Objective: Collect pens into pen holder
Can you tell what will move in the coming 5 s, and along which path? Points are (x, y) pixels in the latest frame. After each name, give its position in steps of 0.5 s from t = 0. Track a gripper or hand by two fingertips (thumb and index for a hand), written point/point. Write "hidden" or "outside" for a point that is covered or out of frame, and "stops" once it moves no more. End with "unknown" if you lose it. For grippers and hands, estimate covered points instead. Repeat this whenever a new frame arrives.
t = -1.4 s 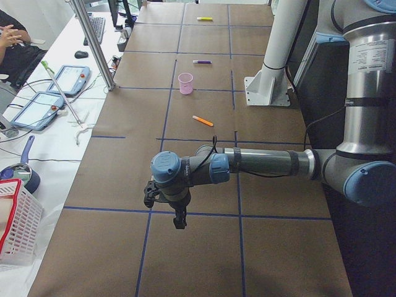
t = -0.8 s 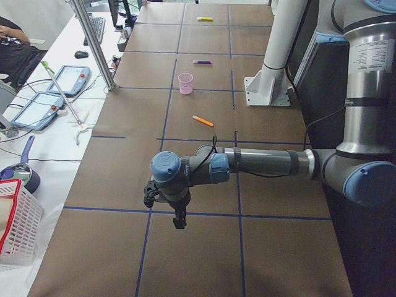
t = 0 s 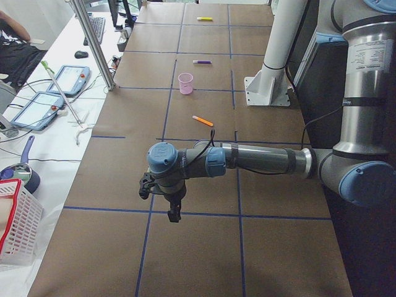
hand on the left: outside outside outside (17, 40)/(23, 44) (15, 41)/(20, 47) stops
robot's left gripper: (179, 218)/(183, 196) (168, 197)/(174, 177) (162, 166)/(170, 149) (168, 154)/(176, 139) (174, 156)/(182, 142) (174, 170)/(183, 156) (177, 175)/(187, 162) (179, 176)/(189, 163) stops
robot's right gripper: (198, 4)/outside (199, 5)/outside (201, 7)/(201, 1) (202, 12)/(201, 6) (204, 15)/(202, 9) (204, 16)/(203, 10) stops

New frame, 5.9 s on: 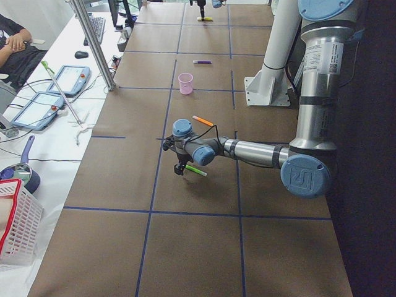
green pen: (194, 170) (194, 170) (193, 168) (192, 165) (189, 153) (181, 114) (176, 82) (176, 69) (175, 62) (177, 68) (180, 73)
hand on the left: (13, 40)/(17, 49) (13, 40)/(17, 49) (13, 40)/(17, 49) (13, 40)/(17, 49) (13, 40)/(17, 49) (13, 40)/(17, 49) (14, 40)/(18, 48) (17, 40)/(22, 45) stops
robot's left gripper: (182, 174)/(192, 163) (184, 174)/(191, 165) (186, 171)/(188, 168) (186, 168)/(188, 166) (182, 156)/(184, 154) (168, 114)/(170, 112) (169, 79)/(171, 77) (170, 65)/(172, 63) (167, 58)/(168, 57) (170, 65)/(172, 63) (176, 72)/(177, 71)

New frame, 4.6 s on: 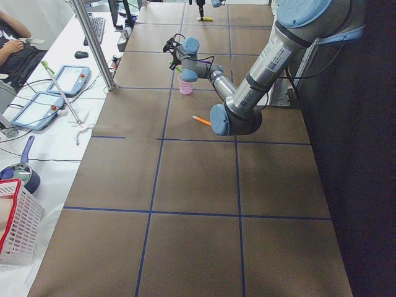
green pen: (178, 69) (180, 73) (183, 78) (185, 82) (185, 84) (185, 84) (185, 84) hidden hidden hidden hidden
yellow pen: (205, 19) (205, 19) (205, 19) (205, 19) (205, 19) (205, 19) (205, 19) (204, 19) (199, 17) (188, 12) (182, 15)
robot's left gripper: (172, 66)/(173, 64) (176, 73)/(177, 71) (177, 73)/(178, 71) (174, 76)/(181, 67) (170, 79)/(177, 68) (166, 85)/(172, 73) (165, 91)/(169, 77) (166, 97)/(170, 83) (169, 103)/(173, 90) (179, 109)/(187, 98) (183, 109)/(193, 99)
robot's right gripper: (202, 21)/(201, 15) (202, 21)/(201, 15) (202, 21)/(201, 15) (202, 21)/(201, 15) (202, 21)/(201, 15) (203, 21)/(202, 16) (203, 20)/(203, 19) (203, 20)/(203, 19) (195, 18)/(195, 17) (183, 12)/(183, 12) (176, 16)/(175, 15)

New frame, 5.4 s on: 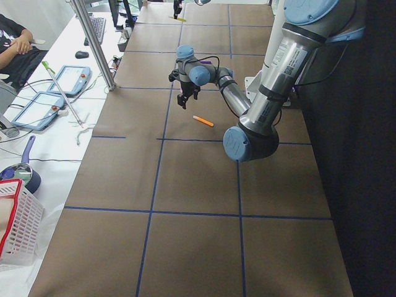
yellow pen: (178, 19) (179, 26) (181, 34) (182, 41) (182, 50) (181, 60) (180, 68) (182, 72) (183, 76) (184, 79) (184, 81)
robot's left gripper: (187, 111)/(197, 102) (190, 117)/(201, 108) (189, 123)/(199, 114) (191, 124)/(201, 115) stops
robot's right gripper: (173, 22)/(173, 21) (172, 24)/(171, 23) (173, 29)/(172, 28) (177, 40)/(177, 39) (183, 53)/(182, 51) (182, 61)/(181, 60) (177, 69)/(176, 68) (175, 74)/(175, 72) (177, 75)/(176, 74) (178, 76)/(176, 72) (174, 65)/(172, 58)

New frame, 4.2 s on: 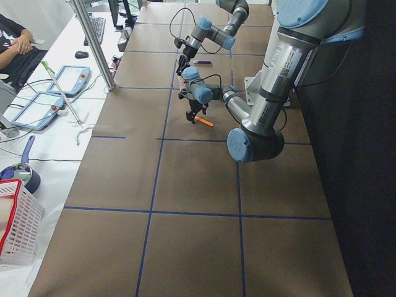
orange pen: (203, 121) (203, 121) (203, 121) (203, 121) (202, 121) (192, 111) (184, 99) (178, 86) (172, 73) (171, 69) (171, 66)
robot's left gripper: (194, 124)/(204, 115) (194, 124)/(204, 115) (194, 124)/(204, 116) (196, 123)/(203, 117) (198, 121)/(200, 119) (191, 115)/(193, 114) (176, 96)/(178, 95) (169, 80)/(170, 79) (164, 69)/(166, 67) (162, 65)/(164, 63) (164, 63)/(165, 61)
robot's right gripper: (177, 76)/(176, 74) (176, 73)/(174, 68) (173, 58)/(172, 52) (176, 53)/(175, 46) (179, 52)/(178, 45) (182, 54)/(181, 47) (188, 57)/(187, 49) (191, 54)/(191, 46) (196, 58)/(195, 50) (197, 65)/(197, 57) (197, 66)/(197, 58)

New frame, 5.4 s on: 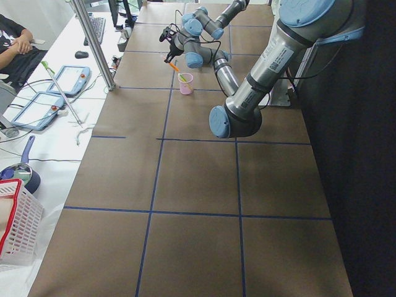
orange pen: (171, 64) (175, 71) (180, 76) (187, 80) (187, 81) (187, 82) (187, 82) (187, 82) (187, 82) hidden hidden
robot's left gripper: (165, 62)/(167, 61) (168, 68)/(169, 66) (175, 74)/(176, 72) (180, 75)/(181, 73) (181, 76)/(182, 74) (179, 77)/(184, 68) (178, 78)/(184, 67) (175, 79)/(181, 68) (167, 83)/(172, 71) (153, 87)/(158, 74) (140, 104)/(148, 90)

